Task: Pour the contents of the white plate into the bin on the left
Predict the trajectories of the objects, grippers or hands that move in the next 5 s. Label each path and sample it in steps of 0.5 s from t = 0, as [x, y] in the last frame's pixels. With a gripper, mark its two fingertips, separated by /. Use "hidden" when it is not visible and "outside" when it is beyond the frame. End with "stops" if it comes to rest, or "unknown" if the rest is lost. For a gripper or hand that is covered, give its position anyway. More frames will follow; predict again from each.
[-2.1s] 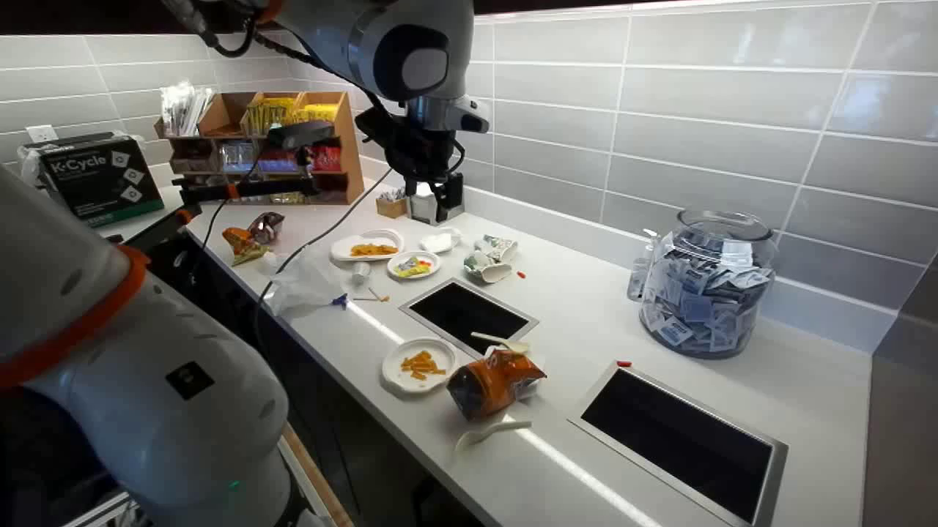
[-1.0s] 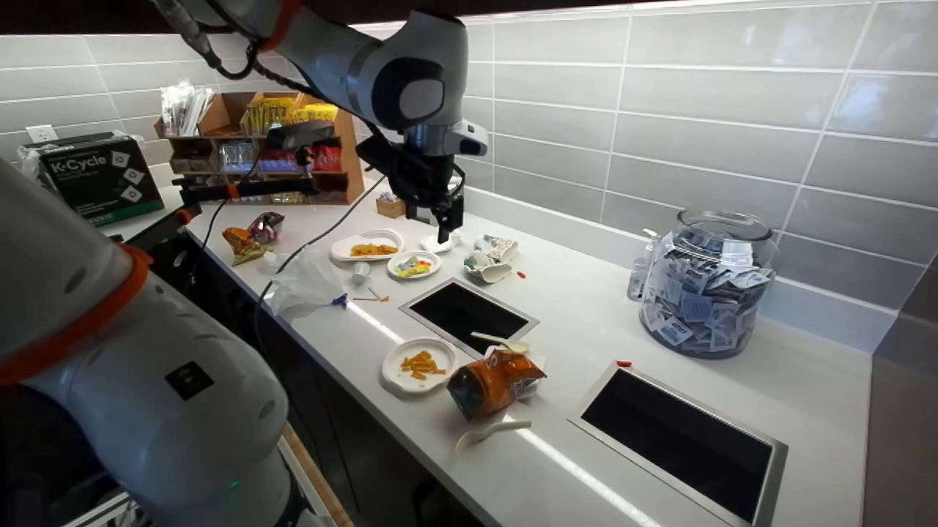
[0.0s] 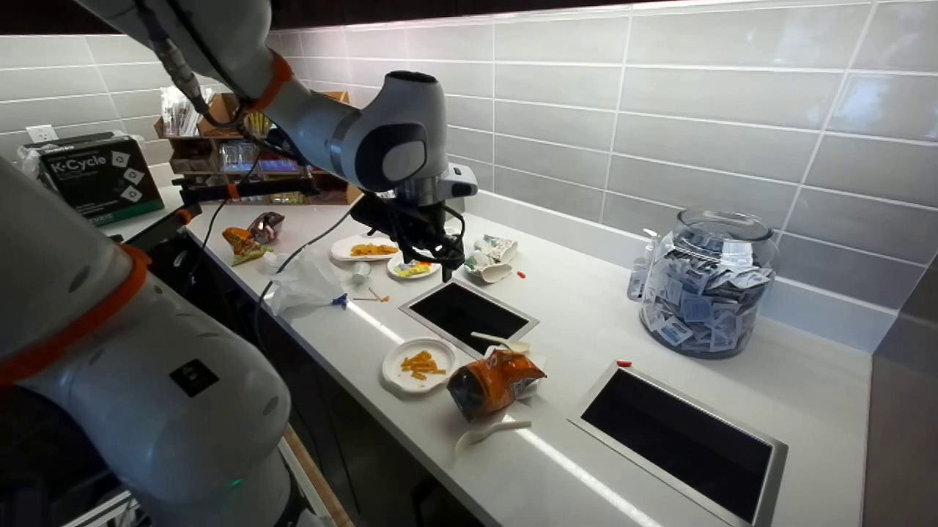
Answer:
gripper: [446, 279]/[410, 263] [438, 292]/[406, 276] [426, 303]/[400, 288] [431, 318]/[408, 301] [432, 318]/[409, 301] [427, 323]/[404, 308] [423, 334]/[402, 318] [424, 340]/[404, 324] [428, 345]/[409, 329] [428, 347]/[412, 334] [428, 347]/[415, 337]

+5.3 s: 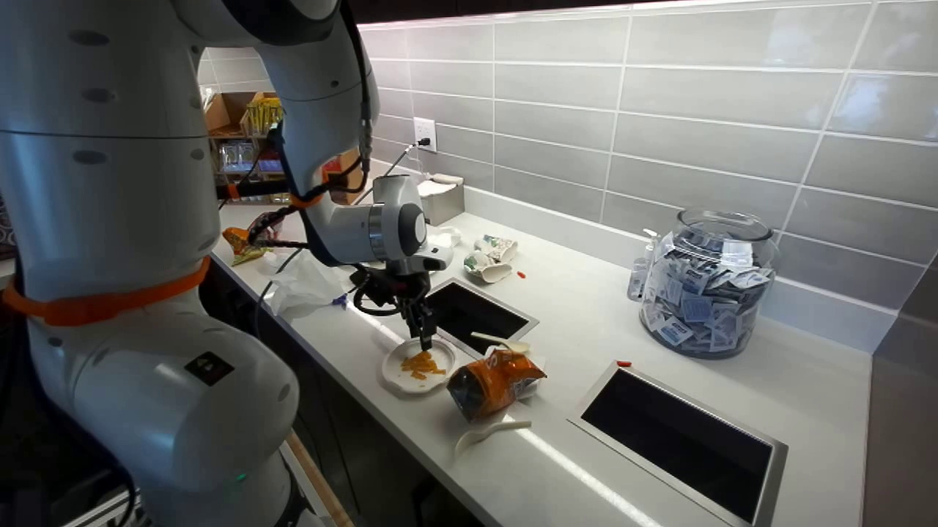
white paper plate: [419, 366] [429, 361] [437, 357] [437, 356] [436, 348] [434, 339] [432, 329] [435, 316] [447, 297] [455, 282] [457, 277]
orange snack pieces: [421, 365] [428, 362] [434, 360] [434, 358] [432, 350] [430, 341] [429, 331] [432, 319] [445, 301] [454, 288] [458, 287]
gripper: [427, 347]/[417, 338] [426, 347]/[420, 341] [425, 342]/[424, 342] [425, 342]/[425, 341] [423, 330]/[422, 329] [420, 319]/[419, 318] [417, 310]/[417, 310] [418, 297]/[417, 297] [430, 279]/[429, 278] [437, 263]/[436, 262] [439, 259]/[438, 259]

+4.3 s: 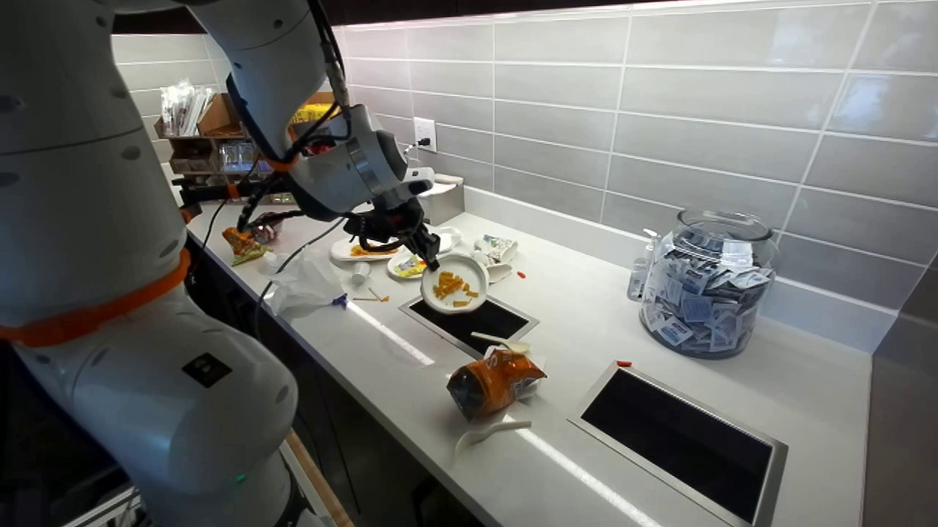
white paper plate: [454, 284] [457, 279] [459, 274] [457, 267] [456, 261] [453, 255] [454, 252] [454, 244] [452, 236] [449, 235] [447, 230]
orange snack pieces: [453, 288] [457, 288] [460, 287] [459, 281] [457, 275] [454, 269] [455, 267] [455, 259] [454, 252] [451, 252] [451, 273]
gripper: [435, 268]/[435, 268] [439, 259]/[438, 259] [439, 258]/[438, 258] [439, 251]/[438, 250] [437, 244]/[436, 243] [433, 241]/[432, 240] [432, 237]/[432, 236] [433, 230]/[432, 229] [433, 221]/[432, 220] [429, 221]/[428, 221] [424, 215]/[423, 215]

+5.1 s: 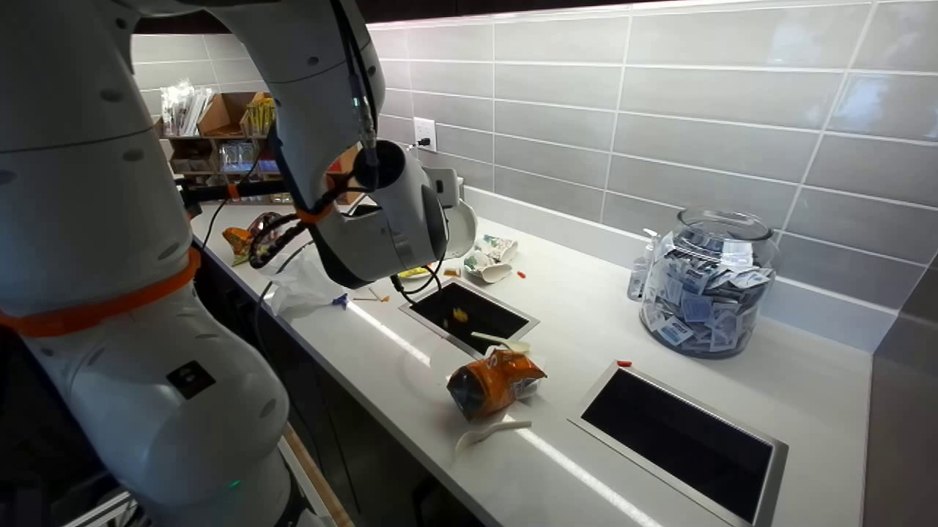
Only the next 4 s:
white paper plate: [448, 230] [450, 231] [448, 243] [442, 276] [435, 309] [429, 331] [424, 352] [424, 361] [424, 362]
gripper: [426, 215]/[425, 215] [427, 216]/[426, 215] [429, 229]/[428, 228] [429, 257]/[428, 257] [418, 290]/[417, 290] [415, 302]/[414, 302] [411, 320]/[409, 318] [416, 324]/[404, 311] [430, 313]/[409, 294]

